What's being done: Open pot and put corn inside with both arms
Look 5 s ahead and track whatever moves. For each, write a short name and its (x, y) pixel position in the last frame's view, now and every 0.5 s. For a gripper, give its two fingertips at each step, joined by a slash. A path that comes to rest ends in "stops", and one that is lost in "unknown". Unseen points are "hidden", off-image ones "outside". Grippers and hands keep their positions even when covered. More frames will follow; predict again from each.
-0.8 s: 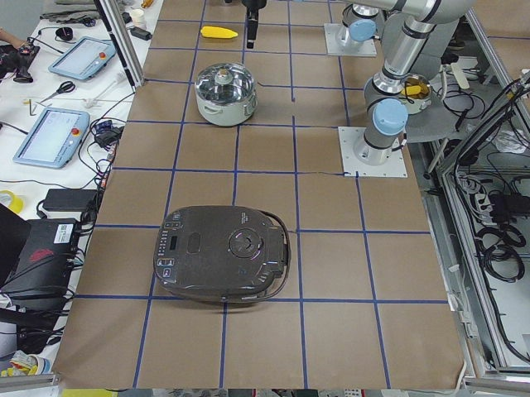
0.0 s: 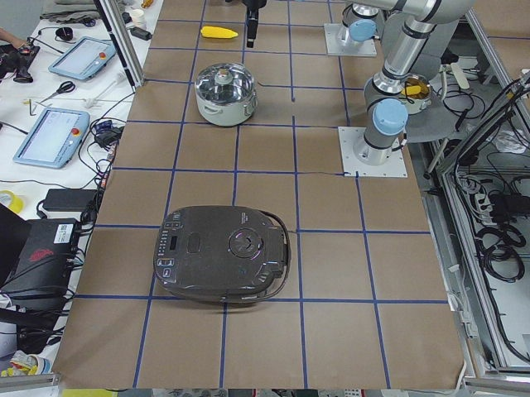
right gripper: (250, 48)/(251, 40) (250, 48)/(251, 40) (250, 48)/(251, 40) (241, 48)/(242, 40) (231, 54)/(232, 46) (223, 68)/(225, 59) (219, 78)/(220, 69) (219, 82)/(221, 72) (220, 83)/(221, 75) (222, 82)/(222, 77) (217, 86)/(218, 81)

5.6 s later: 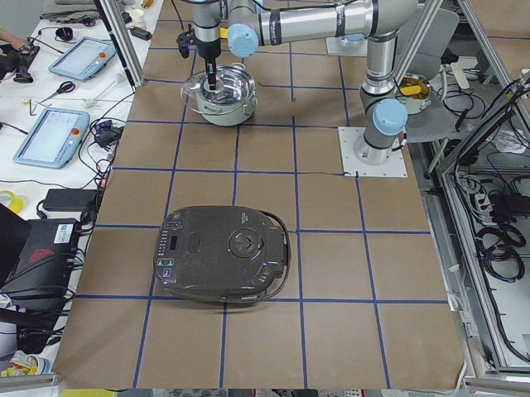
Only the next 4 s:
glass pot lid: (215, 91) (215, 134) (217, 158) (221, 171) stops
yellow corn cob: (219, 32) (214, 29) (212, 35) (211, 46) (217, 70) (220, 81) (223, 90) (224, 96) (224, 96)
right gripper: (212, 89)/(213, 84) (211, 133)/(212, 127) (213, 157)/(214, 151) (217, 170)/(218, 164) (219, 172)/(220, 166) (218, 158)/(219, 151) (216, 141)/(217, 131) (219, 114)/(220, 104) (231, 68)/(233, 59)
left gripper: (214, 36)/(215, 31) (210, 33)/(211, 28) (208, 39)/(209, 34) (207, 51)/(208, 46) (213, 75)/(213, 69) (216, 66)/(217, 60) (219, 51)/(220, 44) (221, 40)/(222, 32) outside

